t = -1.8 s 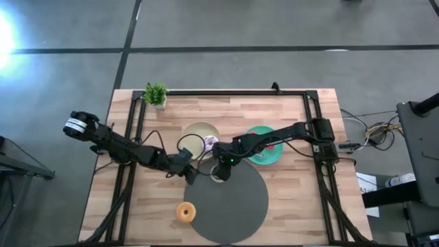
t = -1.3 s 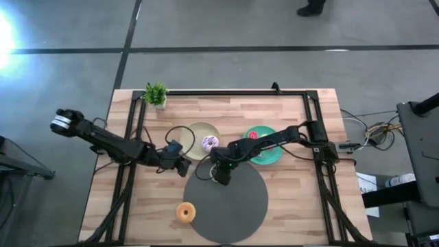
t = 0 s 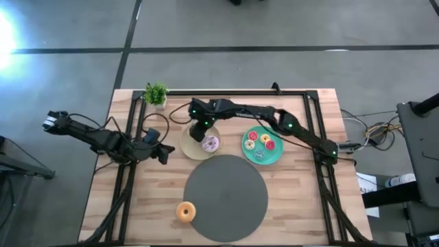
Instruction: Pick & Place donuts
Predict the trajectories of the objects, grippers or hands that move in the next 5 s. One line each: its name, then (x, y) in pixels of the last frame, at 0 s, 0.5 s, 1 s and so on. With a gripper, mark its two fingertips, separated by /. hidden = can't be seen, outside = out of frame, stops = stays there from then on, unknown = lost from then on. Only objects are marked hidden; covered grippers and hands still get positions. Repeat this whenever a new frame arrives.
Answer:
pink frosted donut: (186, 212) (186, 212) (186, 212) (186, 212) (186, 212) (186, 212) (186, 212) (191, 208) hidden (202, 197) (204, 189)
robot's left gripper: (174, 148)/(174, 148) (173, 149)/(173, 149) (176, 146)/(176, 146) (179, 157)/(179, 157) (172, 188)/(172, 188) (170, 212)/(170, 212) (175, 221)/(175, 221) (185, 214)/(185, 214) (197, 209)/(197, 209) (202, 206)/(202, 206) (205, 193)/(205, 194)
robot's right gripper: (197, 130)/(198, 129) (199, 125)/(202, 120) (201, 130)/(205, 123) (203, 152)/(203, 144) (196, 180)/(195, 172) (196, 205)/(199, 197) (191, 209)/(196, 203) (193, 210)/(198, 204) (202, 201)/(206, 193) (211, 194)/(216, 185) (212, 194)/(215, 188)

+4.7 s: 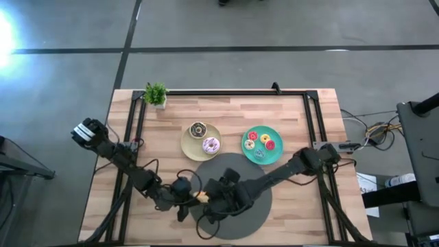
pink frosted donut: (202, 197) (206, 183) (207, 180) hidden hidden hidden hidden (192, 146) stops
robot's left gripper: (200, 204)/(200, 204) (207, 189)/(207, 189) (191, 181)/(191, 181) (174, 180)/(174, 180) (172, 175)/(172, 175) (172, 175)/(172, 175) (170, 172)/(170, 172) (168, 167)/(168, 167) (168, 165)/(168, 165) (169, 165)/(169, 165) (170, 162)/(170, 162)
robot's right gripper: (211, 192)/(215, 185) (212, 195)/(216, 189) (214, 196)/(218, 188) (208, 177)/(213, 171) (207, 178)/(213, 170) (209, 177)/(212, 171) (197, 156)/(197, 156) (193, 146)/(194, 145) (195, 144)/(197, 140) stops

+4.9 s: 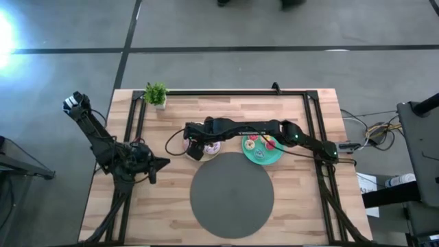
robot's left gripper: (170, 161)/(170, 161) (177, 164)/(177, 164) (182, 158)/(182, 158) (169, 139)/(169, 139) (174, 144)/(174, 144) (169, 145)/(169, 145) (170, 145)/(170, 145) (171, 139)/(171, 139) (170, 147)/(170, 147) (171, 148)/(171, 148) (172, 149)/(172, 149)
robot's right gripper: (196, 143)/(200, 136) (206, 155)/(210, 147) (228, 159)/(233, 152) (245, 145)/(249, 139) (235, 145)/(237, 139) (256, 136)/(256, 131) (269, 135)/(270, 130) (280, 133)/(280, 128) (281, 131)/(281, 126) (282, 124)/(283, 119) (286, 120)/(287, 116)

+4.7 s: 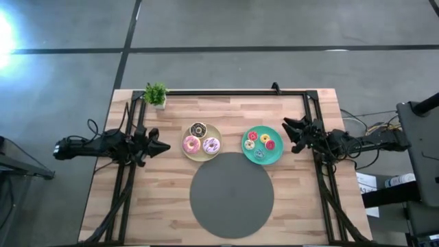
robot's right gripper: (282, 124)/(283, 119) (290, 115)/(291, 111) (301, 106)/(302, 103) (301, 106)/(302, 103) (300, 109)/(300, 105) (291, 154)/(288, 146) (280, 151)/(279, 143) (279, 154)/(277, 146) stops

